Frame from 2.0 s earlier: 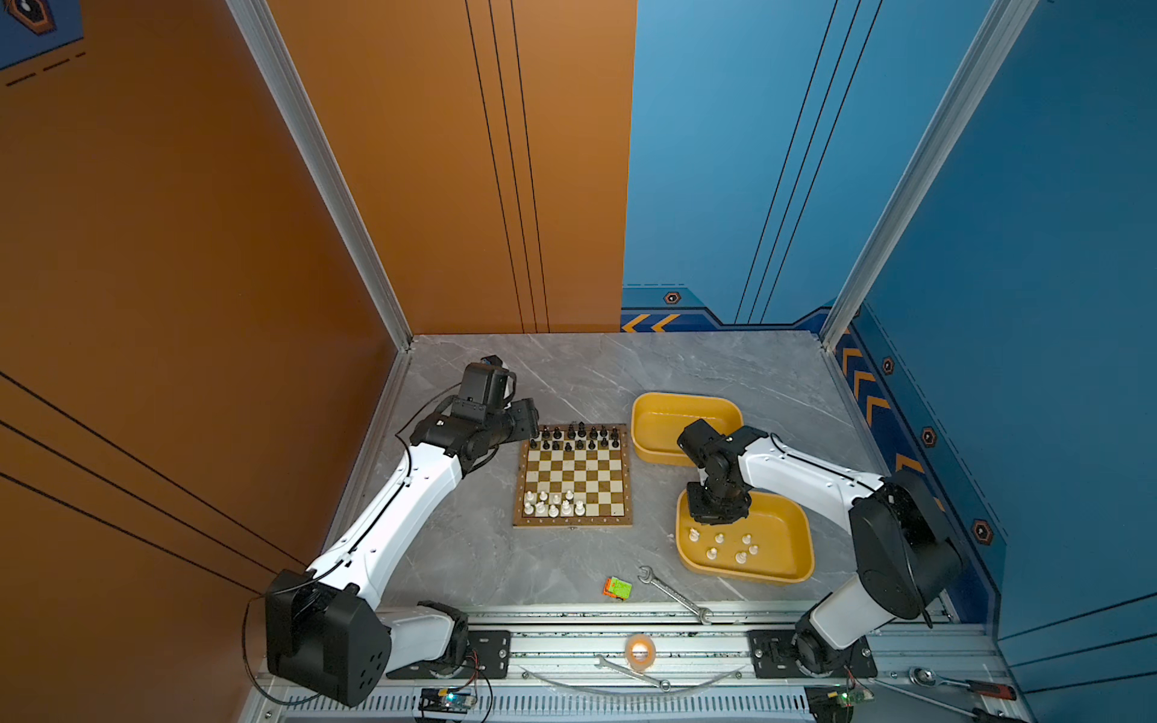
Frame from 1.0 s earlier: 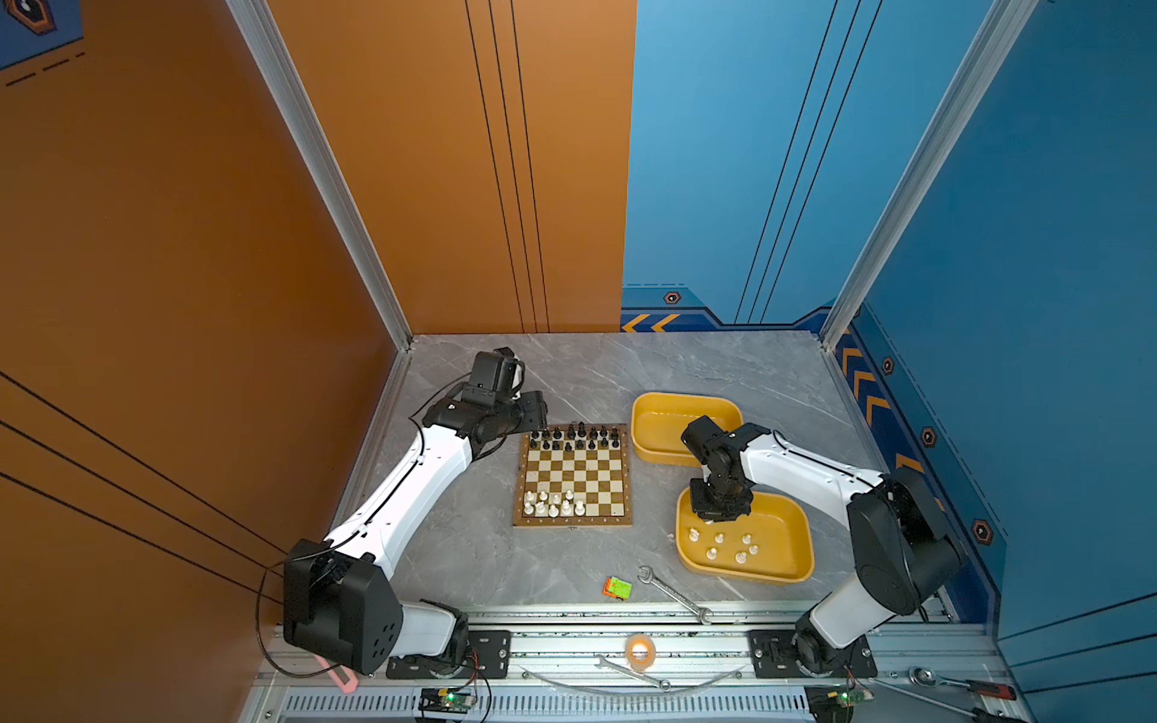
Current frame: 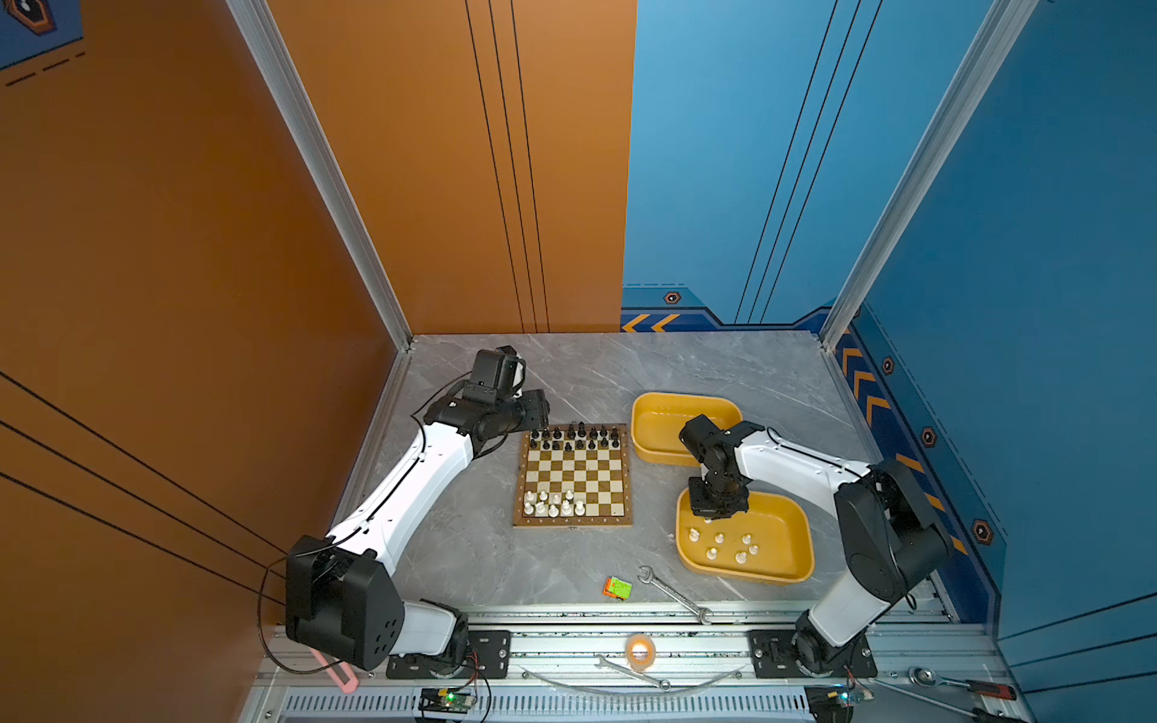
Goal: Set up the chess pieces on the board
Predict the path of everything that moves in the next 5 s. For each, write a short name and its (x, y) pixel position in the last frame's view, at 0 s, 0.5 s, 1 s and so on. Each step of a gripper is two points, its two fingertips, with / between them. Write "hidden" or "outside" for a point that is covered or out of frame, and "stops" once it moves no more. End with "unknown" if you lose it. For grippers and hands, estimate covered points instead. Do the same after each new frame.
white chess pawn: (711, 521) hidden hidden hidden hidden hidden hidden hidden hidden (580, 497) (580, 497)
robot's left gripper: (521, 412)/(549, 408) (503, 421)/(531, 414) (479, 461)/(507, 450) (479, 468)/(506, 456) (478, 468)/(505, 456) (475, 472)/(501, 460) (474, 475)/(500, 463) (474, 474)/(499, 462) (484, 450)/(510, 438) (586, 437)/(613, 439) (625, 443)/(652, 450)
robot's right gripper: (707, 517)/(710, 517) (693, 473)/(695, 473) (627, 473)/(629, 472) (596, 489)/(598, 488) (586, 490)/(589, 489) (580, 495)/(583, 494) (577, 498)/(585, 495) (573, 490)/(584, 486) (595, 456)/(611, 452) (706, 500)/(720, 498) (721, 534)/(733, 536)

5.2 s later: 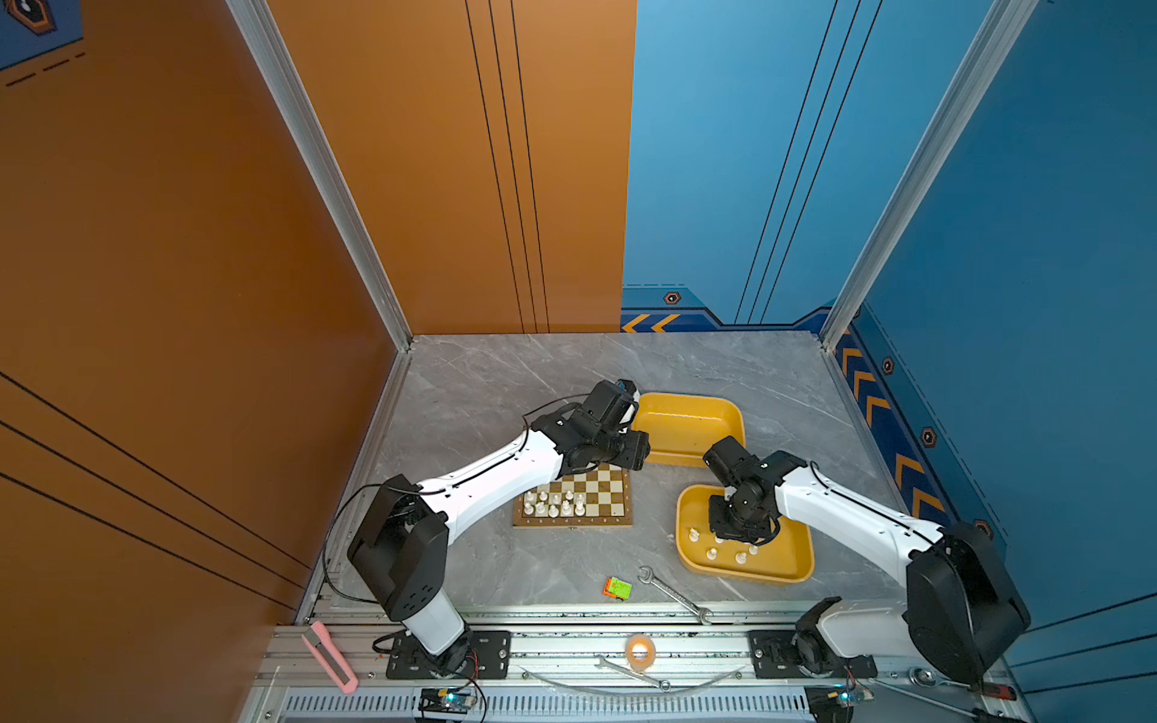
white chess pawn: (720, 539) (720, 539) (719, 537) (716, 531) hidden hidden (598, 490) (593, 494) hidden hidden hidden
robot's left gripper: (622, 444)/(649, 451) (620, 443)/(647, 449) (617, 443)/(645, 450) (611, 441)/(639, 446) (560, 423)/(588, 424) (501, 448)/(530, 442) (489, 463)/(518, 454) stops
robot's right gripper: (718, 534)/(730, 536) (716, 536)/(726, 537) (717, 538)/(724, 538) (714, 525)/(717, 526) (707, 481)/(710, 481) (639, 461)/(642, 460) (597, 485)/(600, 484) (589, 490)/(591, 489) stops

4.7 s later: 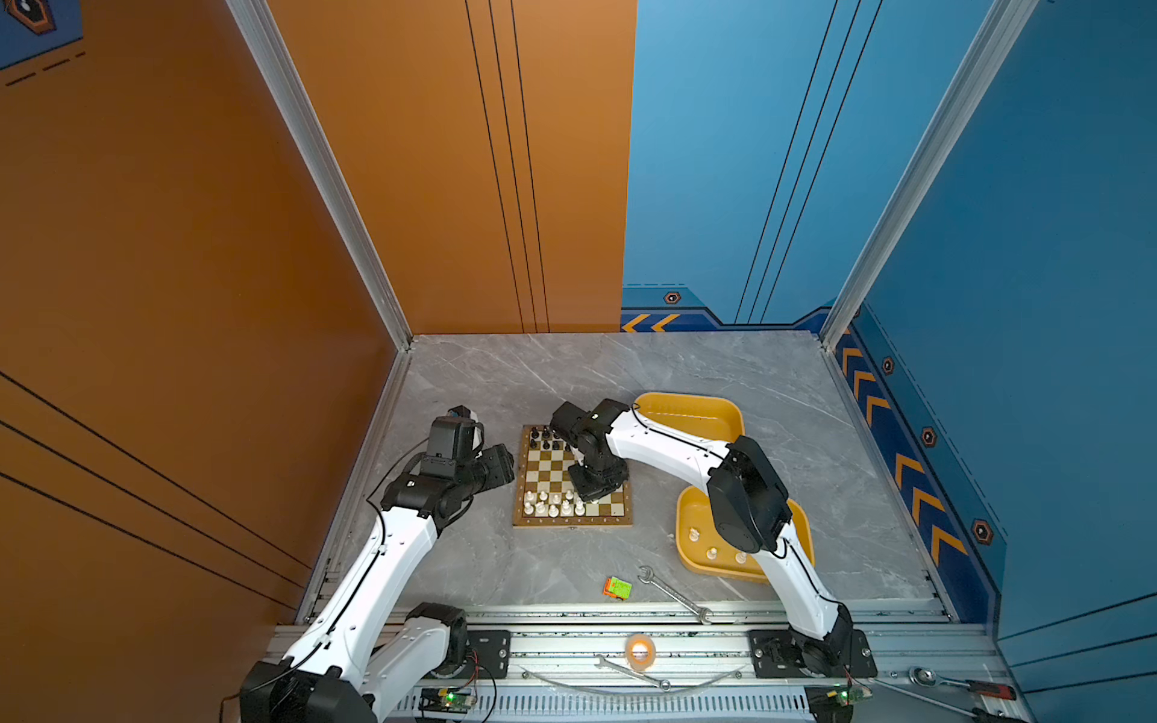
white chess pawn: hidden hidden hidden hidden (747, 539) (747, 539) (747, 539) (747, 539) (746, 536) (744, 521) (704, 490)
robot's left gripper: (483, 469)/(512, 459) (481, 469)/(510, 459) (481, 468)/(509, 458) (483, 464)/(511, 454) (490, 447)/(517, 438) (584, 406)/(612, 407) (639, 426)/(666, 432) (635, 427)/(662, 434) (634, 424)/(662, 430) (630, 422)/(658, 428) (561, 422)/(590, 423)
robot's right gripper: (593, 498)/(596, 497) (590, 496)/(594, 495) (587, 498)/(599, 493) (589, 484)/(603, 480) (610, 467)/(623, 463) (706, 498)/(721, 497) (743, 534)/(756, 537) (745, 536)/(756, 538) (742, 536)/(751, 538) (745, 531)/(748, 532) (709, 466)/(712, 467)

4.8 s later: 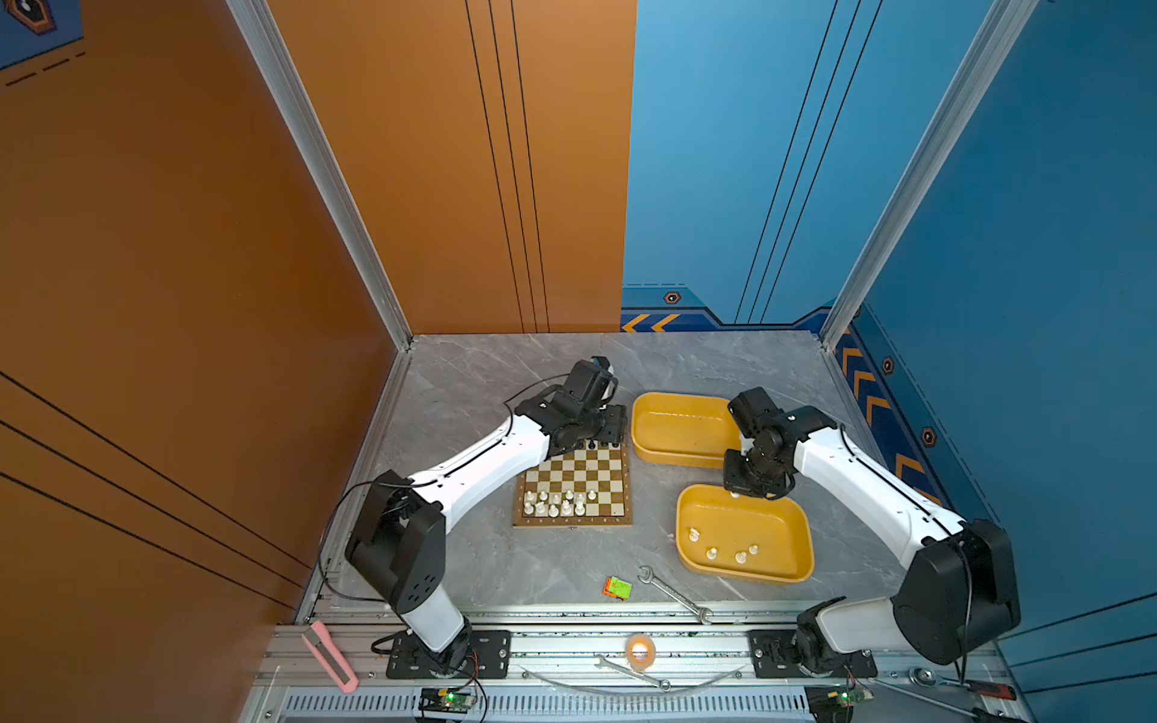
white chess pawn: (736, 495) (657, 481) (612, 487) (604, 496) stops
robot's left gripper: (597, 418)/(625, 422) (517, 446)/(548, 442) (492, 462)/(523, 454) (488, 462)/(518, 454) (489, 461)/(518, 453) (491, 455)/(520, 447) (539, 439)/(568, 437) (633, 433)/(660, 440) stops
robot's right gripper: (734, 490)/(737, 491) (656, 460)/(659, 460) (609, 486)/(612, 485) (603, 494)/(607, 493) (599, 496)/(613, 492) (603, 482)/(617, 478) (690, 482)/(704, 482) (757, 542)/(769, 547) (752, 545)/(763, 550) stops

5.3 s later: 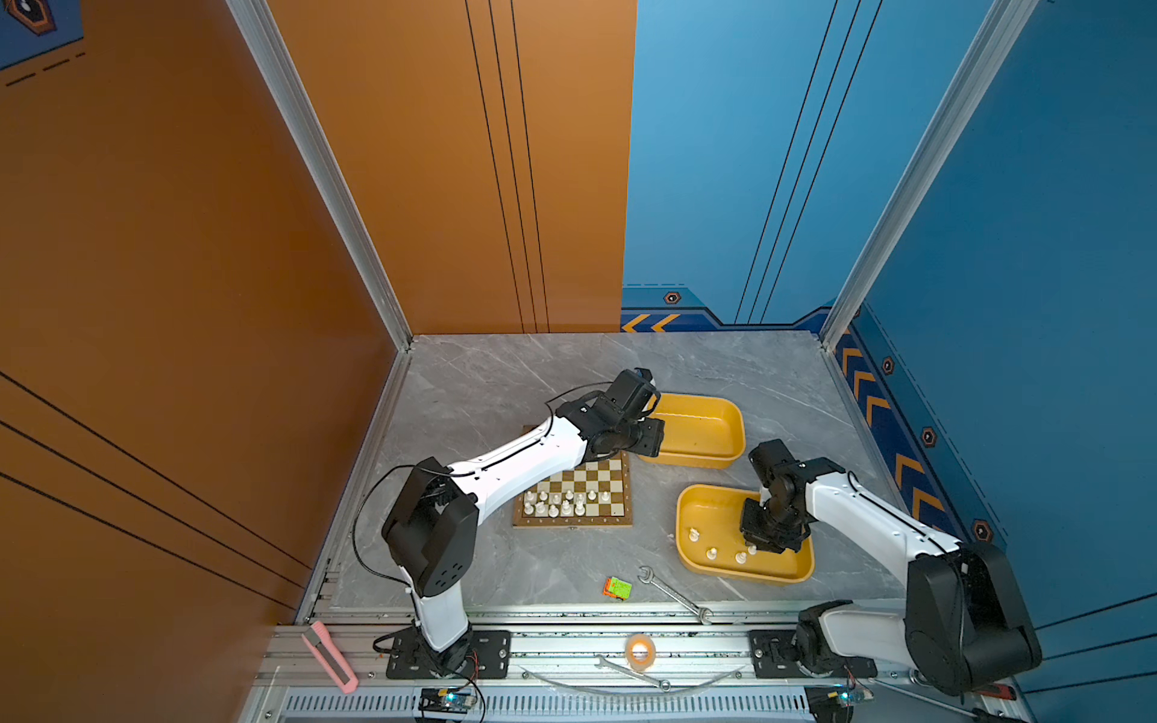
white chess pawn: (752, 549) (752, 549) (752, 549) (736, 514) (695, 484) (640, 483) (621, 495) stops
robot's left gripper: (634, 430)/(662, 437) (632, 433)/(659, 440) (625, 433)/(652, 439) (606, 428)/(634, 433) (554, 435)/(582, 436) (522, 460)/(552, 458) (508, 460)/(538, 455) (506, 460)/(535, 456) (506, 460)/(536, 455) (509, 456)/(539, 451) (549, 435)/(578, 435)
robot's right gripper: (747, 544)/(756, 548) (747, 545)/(756, 548) (750, 546)/(756, 548) (748, 523)/(752, 525) (694, 462)/(697, 463) (632, 489)/(635, 488) (619, 489)/(622, 489) (615, 490)/(618, 490) (611, 491)/(622, 489) (612, 482)/(629, 479) (661, 459)/(677, 458)

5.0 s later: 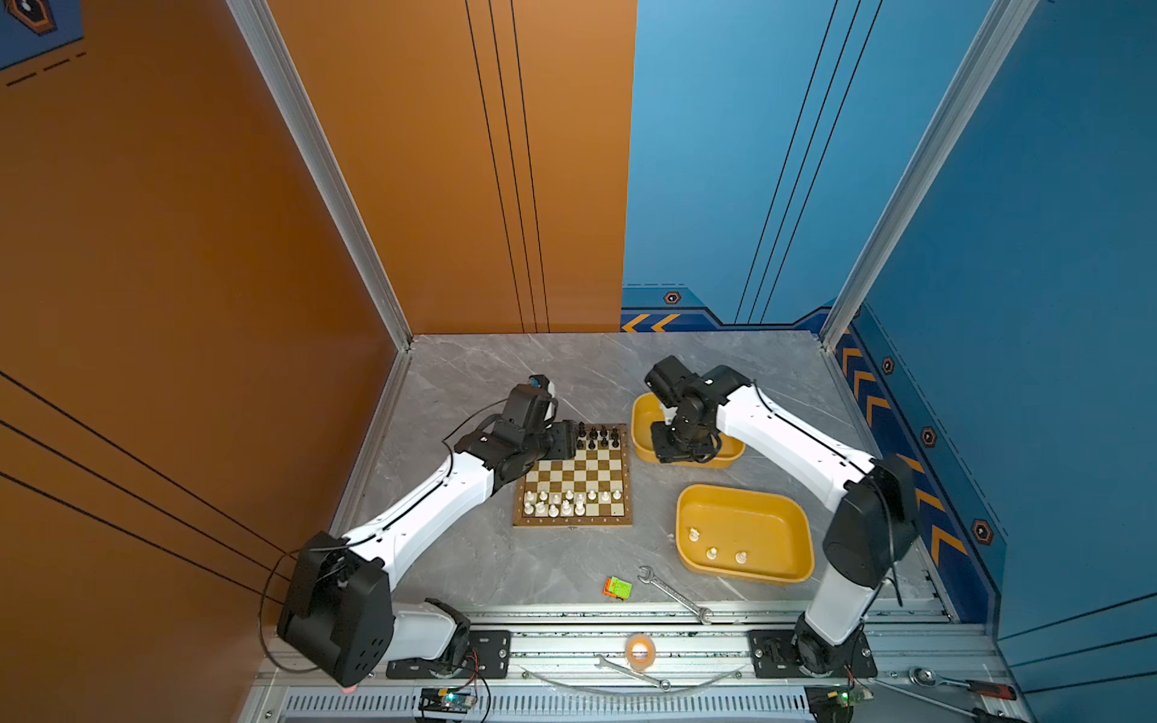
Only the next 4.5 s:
robot's left gripper: (549, 435)/(578, 435) (614, 439)/(643, 444) (610, 450)/(639, 456) (610, 452)/(639, 457) (608, 452)/(637, 457) (601, 452)/(630, 456) (563, 465)/(592, 466) (530, 477)/(561, 474) (516, 480)/(547, 475) (509, 482)/(540, 476)
robot's right gripper: (661, 459)/(677, 458) (707, 525)/(722, 525) (709, 550)/(729, 549) (706, 556)/(723, 556) (706, 537)/(710, 537) (706, 513)/(710, 513) (676, 495)/(679, 494) (633, 508)/(637, 506) (624, 511)/(627, 510) (621, 510)/(625, 508)

